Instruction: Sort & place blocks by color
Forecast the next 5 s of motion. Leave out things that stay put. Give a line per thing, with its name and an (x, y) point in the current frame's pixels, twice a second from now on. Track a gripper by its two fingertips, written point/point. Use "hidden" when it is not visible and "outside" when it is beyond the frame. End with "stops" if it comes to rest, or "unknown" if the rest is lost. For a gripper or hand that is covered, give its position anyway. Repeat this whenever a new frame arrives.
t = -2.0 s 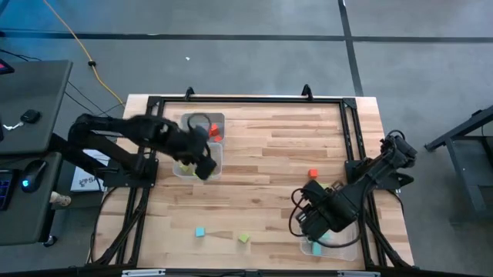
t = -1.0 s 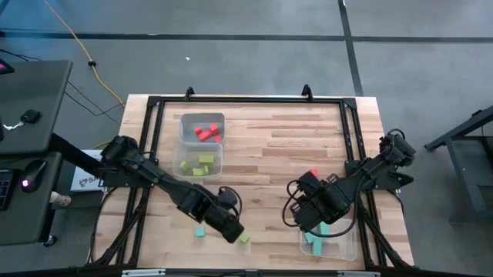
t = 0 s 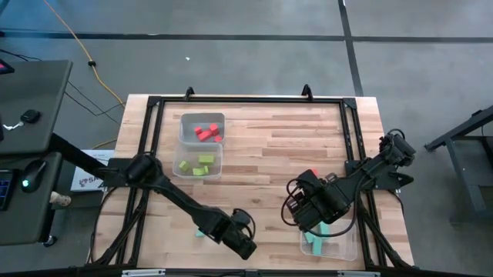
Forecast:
robot's left gripper: (238, 233)/(246, 242) (239, 231)/(247, 241) (239, 231)/(247, 240) (240, 231)/(243, 235) (241, 235)/(241, 236) (239, 215)/(239, 216) (220, 169)/(220, 170) (201, 153)/(201, 154) (202, 156)/(203, 157) (208, 155)/(209, 155) (206, 156)/(207, 157)
robot's right gripper: (301, 194)/(310, 188) (301, 194)/(310, 188) (300, 194)/(309, 188) (300, 193)/(309, 188) (300, 194)/(309, 188) (298, 193)/(307, 187) (297, 193)/(306, 188) (295, 190)/(304, 185) (294, 182)/(303, 177) (295, 179)/(303, 171) (297, 172)/(303, 163)

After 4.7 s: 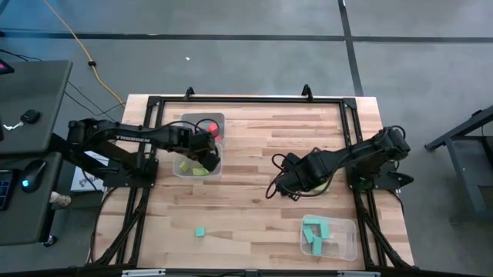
robot's left gripper: (206, 155)/(207, 156) (206, 158)/(207, 158) (207, 158)/(209, 160) (208, 158)/(214, 162) (210, 147)/(216, 152) (221, 135)/(226, 140) (223, 132)/(229, 138) stops
robot's right gripper: (298, 178)/(304, 170) (297, 171)/(303, 162) (297, 173)/(303, 164) (298, 178)/(304, 169) (307, 171)/(315, 165) (324, 172)/(333, 170) (314, 176)/(323, 175) (309, 174)/(319, 173) (311, 174)/(321, 174) (308, 176)/(317, 176) (310, 177)/(316, 176)

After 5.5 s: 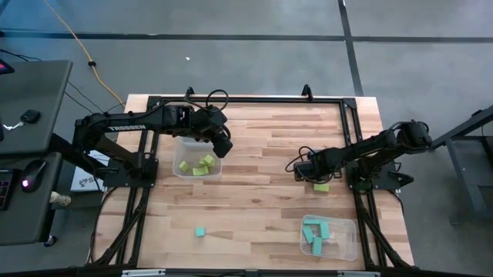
red cube: hidden hidden hidden hidden hidden (268, 158) (256, 158) (254, 156) (251, 155) stops
robot's left gripper: (224, 132)/(229, 138) (224, 132)/(229, 138) (224, 132)/(229, 138) (225, 137)/(230, 143) (235, 143)/(239, 149) (238, 143)/(239, 152) (244, 147)/(243, 156) (246, 151)/(246, 160) stops
robot's right gripper: (310, 177)/(316, 177) (309, 178)/(314, 177) (303, 176)/(308, 175) (294, 173)/(299, 171) (282, 165)/(286, 163) (268, 164)/(271, 159) (257, 164)/(259, 159) (255, 163)/(256, 158) (252, 164)/(253, 158) (250, 161)/(251, 155) (249, 160)/(250, 154)

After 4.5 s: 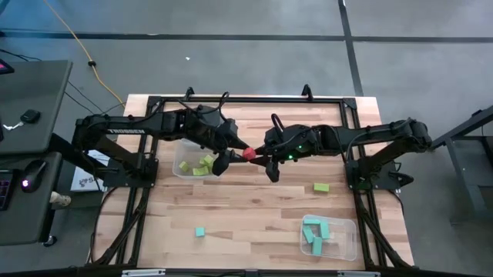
red cube: (249, 154) (249, 153) (249, 152) (249, 152) (248, 148) (243, 138) (238, 120) (233, 104) hidden hidden hidden
robot's left gripper: (249, 151)/(248, 160) (249, 153)/(249, 159) (249, 153)/(249, 154) (249, 154)/(249, 155) (248, 153)/(248, 153) (245, 141)/(245, 141) (240, 122)/(240, 122) (231, 103)/(232, 103) (211, 106)/(211, 106) (203, 124)/(203, 124) (204, 126)/(204, 127)
robot's right gripper: (250, 161)/(251, 155) (249, 160)/(250, 154) (249, 160)/(250, 154) (249, 161)/(251, 153) (250, 155)/(253, 145) (257, 141)/(261, 131) (258, 131)/(263, 123) (259, 126)/(264, 119) (259, 123)/(266, 116) (260, 120)/(267, 114) (261, 118)/(268, 112)

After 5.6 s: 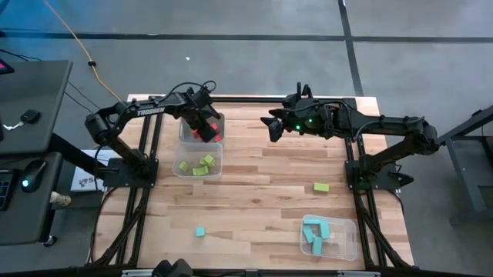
robot's left gripper: (206, 131)/(206, 132) (203, 128)/(206, 131) (201, 123)/(205, 128) (197, 118)/(202, 124) (196, 136)/(199, 142) (193, 161)/(195, 168) (190, 179)/(191, 188) (192, 201)/(192, 211) (199, 213)/(200, 222) (199, 222)/(199, 232) (196, 227)/(197, 236)
robot's right gripper: (261, 118)/(268, 112) (262, 119)/(269, 114) (261, 120)/(269, 114) (262, 121)/(270, 115) (262, 121)/(270, 115) (261, 123)/(268, 117) (261, 124)/(268, 117) (266, 127)/(273, 121) (269, 130)/(277, 124) stops

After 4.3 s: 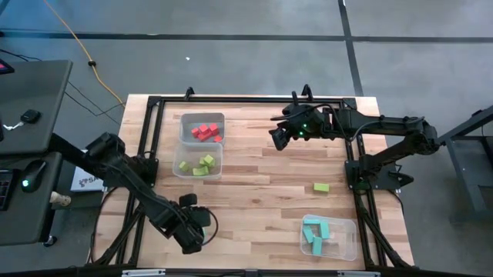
teal cube: hidden hidden (200, 232) hidden hidden hidden hidden hidden hidden hidden (240, 229)
robot's left gripper: (200, 220)/(201, 229) (196, 225)/(196, 234) (196, 227)/(197, 236) (198, 230)/(198, 239) (199, 229)/(199, 237) (200, 231)/(200, 232) (200, 232)/(200, 232) (203, 234)/(203, 234) (214, 232)/(214, 233) (223, 231)/(223, 231) (236, 232)/(236, 232)
robot's right gripper: (269, 131)/(277, 125) (269, 133)/(276, 127) (269, 133)/(277, 127) (269, 133)/(277, 127) (269, 133)/(277, 127) (269, 133)/(277, 127) (269, 135)/(276, 128) (268, 145)/(274, 139) (268, 166)/(273, 159) (272, 183)/(277, 175) (275, 190)/(279, 180)

